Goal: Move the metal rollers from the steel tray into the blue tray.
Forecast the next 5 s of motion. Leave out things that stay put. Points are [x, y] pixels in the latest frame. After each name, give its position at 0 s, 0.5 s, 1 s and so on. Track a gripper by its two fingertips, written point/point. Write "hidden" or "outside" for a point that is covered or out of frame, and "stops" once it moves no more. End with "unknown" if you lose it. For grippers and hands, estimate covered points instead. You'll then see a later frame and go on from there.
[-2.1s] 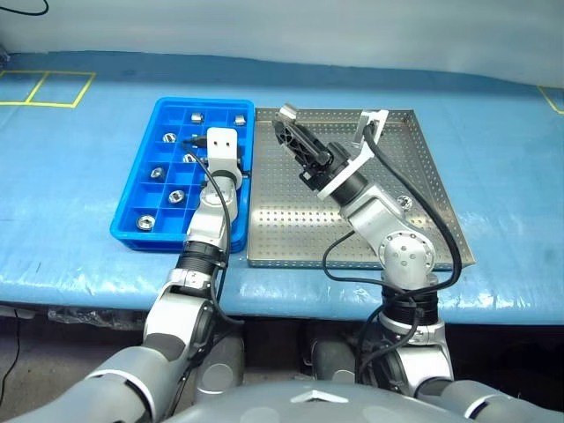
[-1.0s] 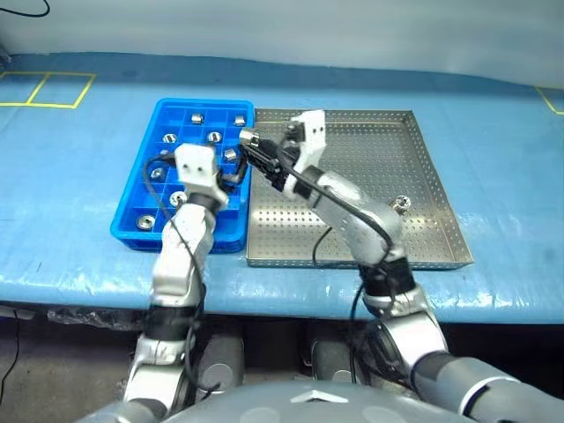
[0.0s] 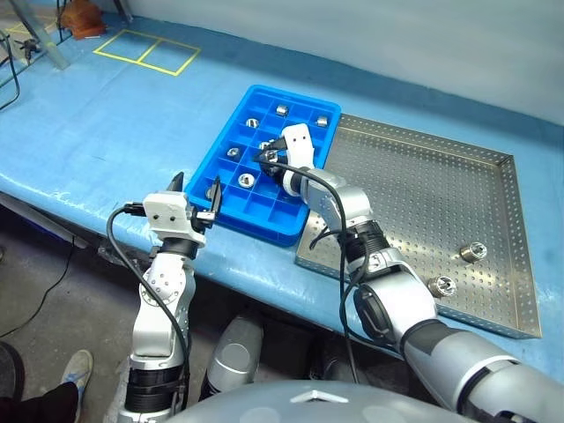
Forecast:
metal roller: [271, 156] [282, 158] [292, 161] [285, 167] [223, 172] [205, 177] [200, 178] [213, 175] [235, 170] hidden hidden
metal roller: [473, 252] [483, 259] [491, 266] [478, 255] [412, 212] [392, 204] [388, 201] [352, 185] [293, 163] [281, 181] [274, 194]
metal roller: [441, 286] [449, 294] [456, 300] [446, 289] [394, 249] [377, 241] [374, 239] hidden hidden hidden [465, 307]
left gripper: [182, 172]/[219, 175] [189, 168]/[224, 172] [197, 162]/[232, 168] [207, 159]/[241, 164] [262, 166]/[291, 182] [262, 167]/[289, 184] [248, 171]/[276, 185] [230, 180]/[260, 191] [210, 194]/[241, 204] [201, 198]/[234, 207] [195, 200]/[229, 207]
right gripper: [261, 161]/[275, 150] [271, 162]/[286, 151] [280, 165]/[297, 154] [294, 156]/[319, 142] [384, 148]/[418, 145] [381, 176]/[408, 179] [383, 198]/[398, 192] [343, 189]/[359, 179] [281, 167]/[299, 155] [270, 187]/[288, 173] [264, 202]/[282, 186]

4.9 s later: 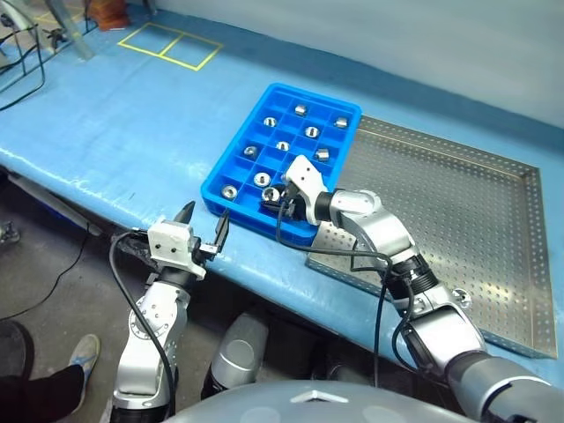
metal roller: hidden hidden hidden [284, 166] [220, 176] [205, 177] [207, 176] [219, 174] hidden hidden hidden
metal roller: [271, 195] [284, 196] [290, 204] [266, 207] [207, 221] [195, 224] [197, 223] hidden hidden [298, 208] [303, 208]
metal roller: [457, 300] hidden hidden hidden [375, 241] [362, 227] [345, 209] [318, 173] [312, 177] [312, 182] [317, 172]
left gripper: [194, 201]/[227, 209] [197, 198]/[231, 205] [199, 194]/[233, 202] [238, 177]/[269, 192] [272, 176]/[299, 195] [269, 177]/[298, 196] [259, 178]/[288, 195] [241, 185]/[273, 200] [226, 193]/[259, 206] [215, 199]/[248, 211] [222, 192]/[256, 204]
right gripper: [262, 203]/[279, 187] [275, 204]/[292, 187] [281, 208]/[300, 187] [311, 196]/[332, 177] [347, 208]/[373, 198] [342, 209]/[366, 199] [328, 204]/[347, 193] [301, 176]/[318, 164] [299, 183]/[314, 170] [303, 189]/[317, 175] [305, 182]/[317, 163]

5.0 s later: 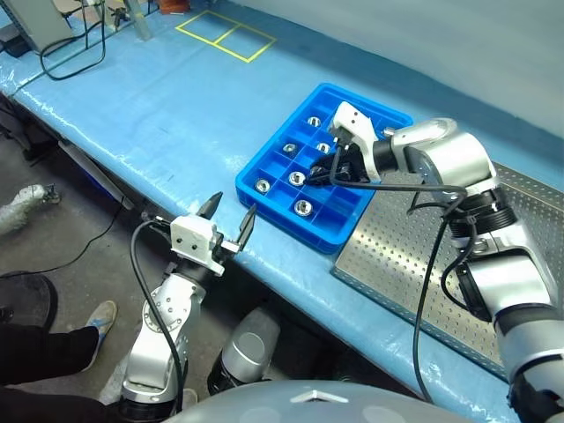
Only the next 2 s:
metal roller: hidden [326, 169] [322, 170] [240, 173] [200, 179]
metal roller: [303, 208] [299, 207] [295, 207] [225, 217] [190, 225]
metal roller: [317, 172] [338, 187] [335, 200] hidden hidden
left gripper: [222, 192]/[256, 204] [227, 191]/[260, 204] [235, 173]/[267, 189] [261, 168]/[293, 191] [267, 172]/[300, 198]
right gripper: [305, 182]/[317, 163] [327, 196]/[340, 178] [328, 175]/[347, 155] [340, 170]/[375, 149] [332, 183]/[368, 171]

